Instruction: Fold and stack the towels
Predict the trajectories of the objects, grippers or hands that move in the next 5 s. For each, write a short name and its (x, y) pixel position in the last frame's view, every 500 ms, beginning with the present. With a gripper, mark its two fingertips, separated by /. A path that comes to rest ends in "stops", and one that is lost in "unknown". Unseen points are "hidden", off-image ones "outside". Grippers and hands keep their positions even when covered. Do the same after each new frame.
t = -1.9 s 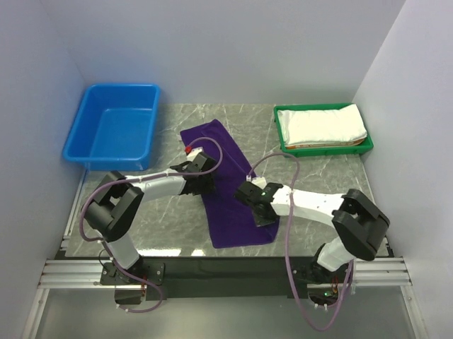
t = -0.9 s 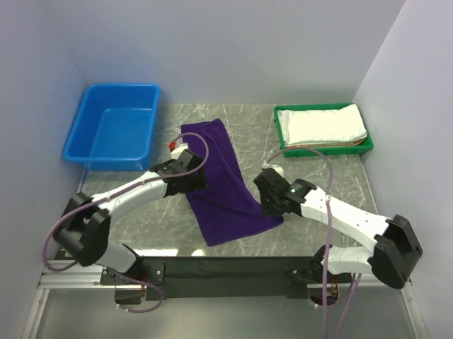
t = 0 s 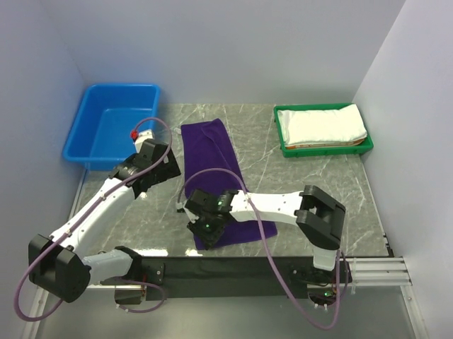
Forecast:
purple towel: (221, 191) (222, 192) (223, 194) (224, 199) (226, 205) (224, 209) stops
robot's left gripper: (150, 178)/(175, 170) (170, 173)/(193, 167) (191, 176)/(211, 172) (194, 181)/(212, 178) (192, 205)/(211, 204) (184, 198)/(206, 194) (159, 179)/(181, 172) (157, 179)/(179, 173) (157, 180)/(179, 174) (157, 180)/(178, 174) (160, 168)/(181, 163)
robot's right gripper: (206, 248)/(208, 245) (231, 183)/(238, 180) (234, 180)/(241, 178) (246, 180)/(246, 180) (265, 194)/(265, 194) (250, 171)/(260, 169) (207, 162)/(213, 158) (198, 162)/(207, 160) (201, 166)/(208, 164) (206, 165)/(206, 165) (221, 147)/(221, 147)

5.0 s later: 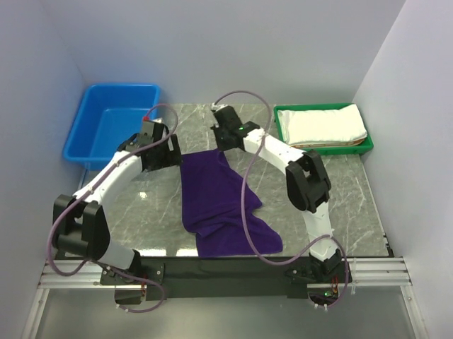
purple towel: (222, 208) (226, 201) (226, 201) (226, 201) (226, 201) (226, 201) (226, 201) (226, 200) (227, 194) (227, 183) (227, 173)
robot's left gripper: (161, 168)/(182, 163) (171, 156)/(189, 153) (182, 148)/(194, 147) (188, 148)/(197, 148) (191, 148)/(196, 147) (188, 149)/(200, 148) (188, 150)/(196, 150) (191, 150)/(191, 150) (190, 142)/(190, 142) (186, 101)/(186, 101) (187, 103)/(187, 103)
robot's right gripper: (221, 147)/(221, 147) (247, 136)/(247, 136) (244, 138)/(244, 138) (244, 139)/(244, 139) (246, 141)/(246, 141) (247, 142)/(247, 142) (248, 146)/(248, 146) (249, 146)/(249, 146) (252, 123)/(252, 123) (254, 96)/(254, 96) (254, 94)/(254, 94)

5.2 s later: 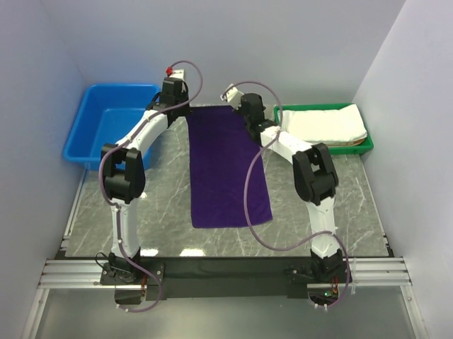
purple towel: (227, 169) (228, 176) (229, 187) (229, 190) (229, 191) (229, 192) (228, 185) (225, 176) (224, 179) stops
robot's left gripper: (186, 109)/(186, 109) (186, 124)/(186, 124) (181, 162)/(181, 162) (186, 172)/(186, 172) (188, 182)/(188, 182) (192, 205)/(192, 205) (191, 193)/(191, 193) (187, 187)/(187, 187) (185, 179)/(185, 179) (185, 175)/(185, 175) (188, 193)/(188, 193)
robot's right gripper: (255, 104)/(255, 104) (258, 118)/(258, 118) (257, 156)/(257, 156) (263, 159)/(263, 159) (266, 171)/(266, 171) (266, 192)/(266, 192) (262, 191)/(262, 191) (258, 185)/(258, 185) (260, 177)/(260, 177) (263, 170)/(263, 170) (263, 184)/(263, 184)

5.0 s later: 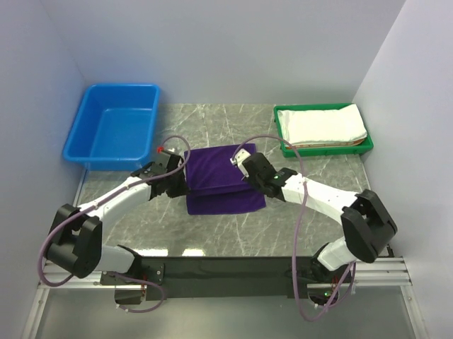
robot's left gripper: (188, 192)/(188, 192) (183, 198)/(188, 197) (168, 201)/(187, 194) (171, 202)/(188, 196) (173, 208)/(187, 203) (176, 208)/(189, 202) (177, 207)/(189, 202) (178, 208)/(190, 203) (184, 207)/(191, 204) (189, 208)/(191, 207) (189, 203)/(189, 203)
robot's right gripper: (264, 182)/(264, 182) (265, 198)/(267, 195) (261, 193)/(272, 184) (252, 180)/(263, 178) (258, 202)/(267, 200) (267, 193)/(274, 195) (259, 197)/(265, 200) (261, 197)/(261, 198) stops

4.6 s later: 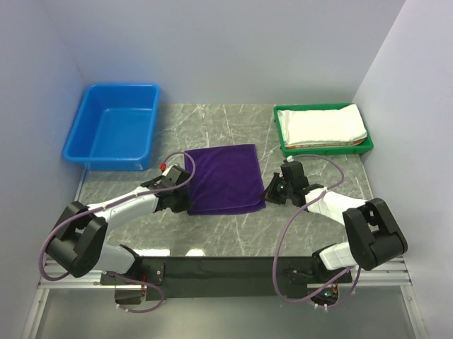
purple towel: (224, 180) (224, 182) (224, 184) (224, 185) (224, 186) (224, 186) (224, 186) (224, 195) stops
robot's left gripper: (190, 207)/(191, 207) (189, 198)/(189, 198) (186, 204)/(186, 204) (188, 214)/(188, 214) (185, 216)/(187, 216) (182, 207)/(195, 201) (197, 208)/(198, 208) (192, 224)/(193, 223) (177, 183)/(200, 180) (169, 167)/(193, 168) (168, 170)/(191, 173)
robot's right gripper: (260, 196)/(260, 196) (262, 193)/(262, 193) (265, 198)/(265, 198) (264, 209)/(264, 209) (264, 208)/(266, 210) (264, 194)/(268, 195) (257, 206)/(260, 207) (261, 217)/(266, 219) (259, 173)/(269, 172) (250, 149)/(257, 144) (251, 161)/(256, 155)

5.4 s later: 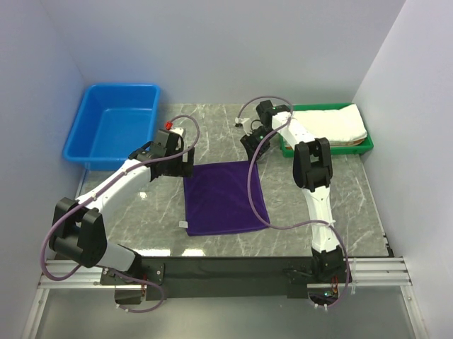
purple towel: (224, 198) (224, 198) (224, 198) (224, 198) (224, 198) (224, 198) (224, 198) (224, 198) (224, 198) (225, 181) (224, 168)
robot's left gripper: (168, 170)/(191, 173) (169, 170)/(191, 172) (176, 155)/(192, 158) (183, 161)/(193, 164) (183, 164)/(192, 167) (183, 165)/(192, 168) (182, 168)/(188, 169) (183, 168)/(187, 169) (185, 168)/(185, 168) (183, 154)/(183, 154) (182, 135)/(182, 135)
robot's right gripper: (249, 164)/(254, 160) (251, 164)/(253, 162) (252, 165)/(252, 165) (252, 165)/(252, 165) (252, 165)/(252, 165) (252, 165)/(252, 165) (252, 165)/(252, 165) (252, 165)/(252, 165) (252, 165)/(252, 165) (256, 146)/(256, 146) (259, 134)/(259, 134)

